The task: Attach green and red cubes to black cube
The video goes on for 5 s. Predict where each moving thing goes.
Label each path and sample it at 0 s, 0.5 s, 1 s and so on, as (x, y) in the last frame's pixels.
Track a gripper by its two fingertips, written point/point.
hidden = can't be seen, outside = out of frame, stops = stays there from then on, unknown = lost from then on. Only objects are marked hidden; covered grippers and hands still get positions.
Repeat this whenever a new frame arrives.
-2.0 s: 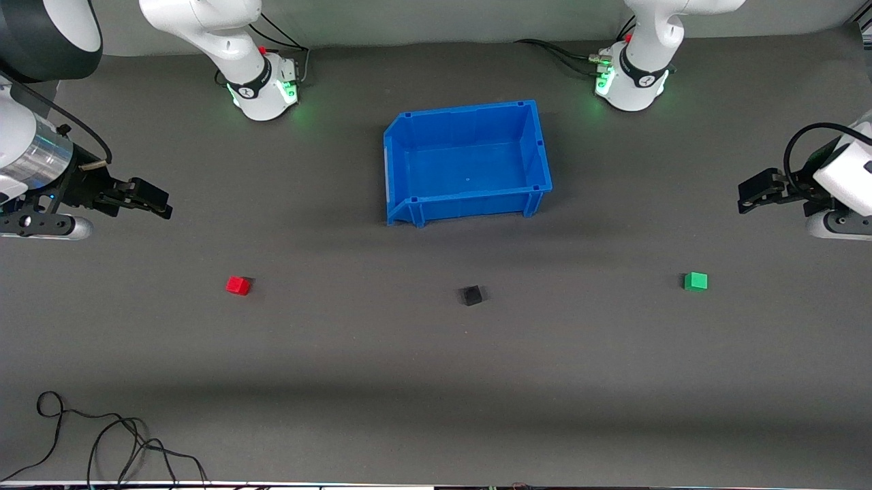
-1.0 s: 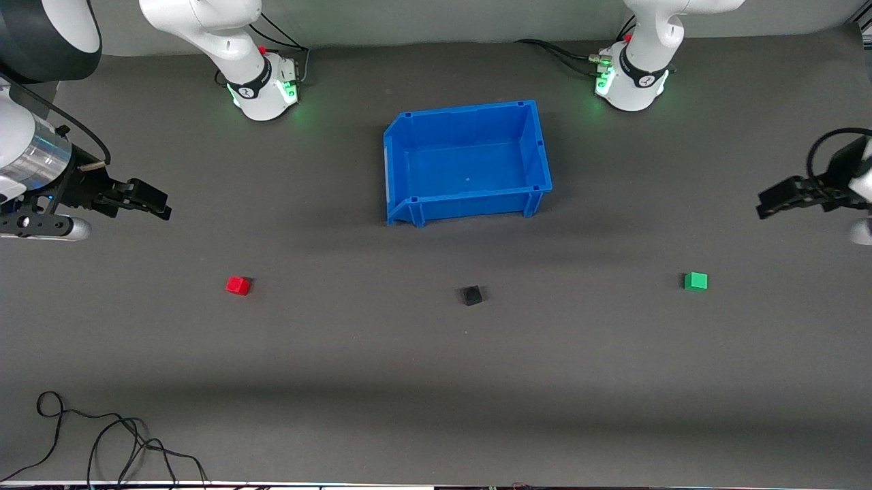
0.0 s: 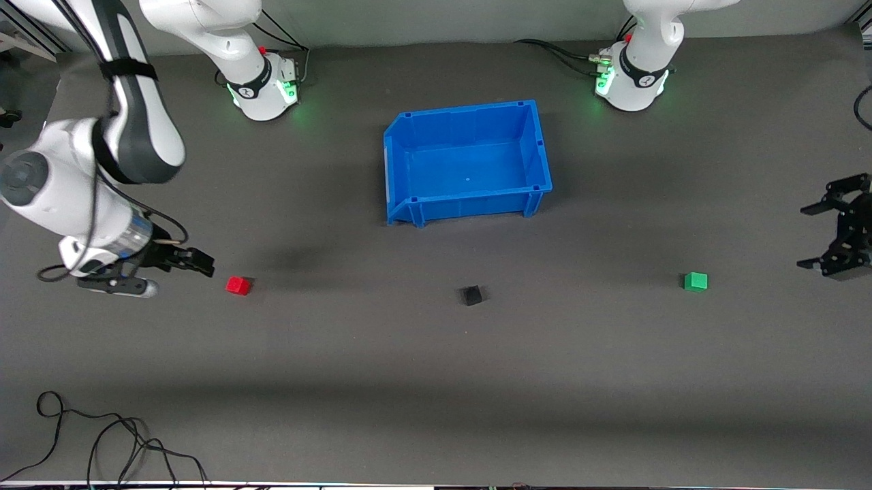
red cube: (238, 286) (238, 286) (238, 286) (238, 286) (238, 286) (238, 286) (239, 286) (242, 286) (279, 290) (331, 290) (361, 295)
green cube: (695, 282) (695, 282) (695, 282) (695, 282) (695, 282) (695, 282) (695, 282) (697, 288) (693, 298) (632, 308) (561, 305)
robot's left gripper: (801, 265)/(804, 216) (749, 306)/(745, 264) (718, 320)/(712, 282) (704, 317)/(699, 281) (700, 312)/(697, 276) (704, 304)/(700, 269) (702, 301)/(699, 268) (702, 295)/(700, 282) (709, 309)/(706, 295) (639, 317)/(637, 301) (559, 312)/(557, 297)
robot's right gripper: (172, 269)/(211, 274) (197, 283)/(231, 288) (214, 289)/(247, 294) (220, 292)/(250, 297) (221, 294)/(243, 298) (223, 294)/(242, 298) (226, 295)/(240, 298) (230, 296)/(243, 299) (272, 298)/(282, 305) (321, 294)/(328, 305) (354, 296)/(358, 310)

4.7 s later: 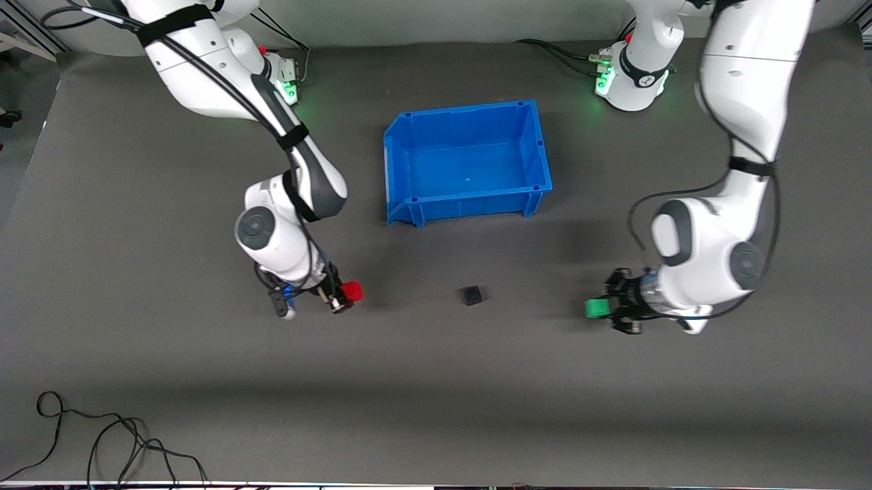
red cube: (352, 291) (368, 297) (399, 298) (426, 295) (438, 291) stops
green cube: (597, 309) (534, 302) (509, 294) (492, 292) (479, 291) (471, 288) (469, 292) stops
black cube: (471, 295) (471, 295) (471, 295) (470, 295) (463, 293) (455, 291) stops
robot's left gripper: (602, 316)/(600, 301) (536, 309)/(533, 295) (510, 301)/(507, 287) (497, 300)/(493, 286) (482, 298)/(479, 284) (474, 295)/(472, 282) (474, 301)/(469, 274) (518, 324)/(514, 288) (608, 321)/(617, 282) (707, 263)/(739, 234) (740, 226)/(792, 222)
robot's right gripper: (344, 293)/(349, 306) (359, 297)/(362, 312) (395, 295)/(397, 310) (421, 291)/(422, 306) (429, 288)/(430, 302) (430, 290)/(431, 304) (430, 290)/(431, 304) (430, 285)/(431, 314) (411, 282)/(415, 321) (298, 230)/(318, 274) (177, 207)/(218, 234)

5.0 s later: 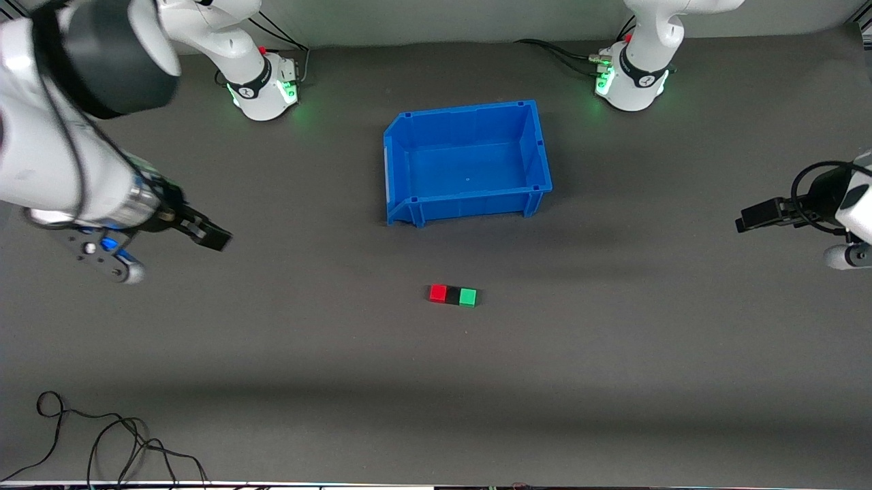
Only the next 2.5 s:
robot's left gripper: (740, 226)/(792, 222) (735, 220)/(793, 222) (741, 220)/(800, 223) (745, 217)/(803, 220) (740, 206)/(799, 209) (740, 203)/(798, 206)
robot's right gripper: (180, 207)/(220, 235) (112, 208)/(161, 214) (115, 228)/(162, 233) (114, 222)/(162, 225) (110, 217)/(158, 221) (119, 212)/(168, 214)

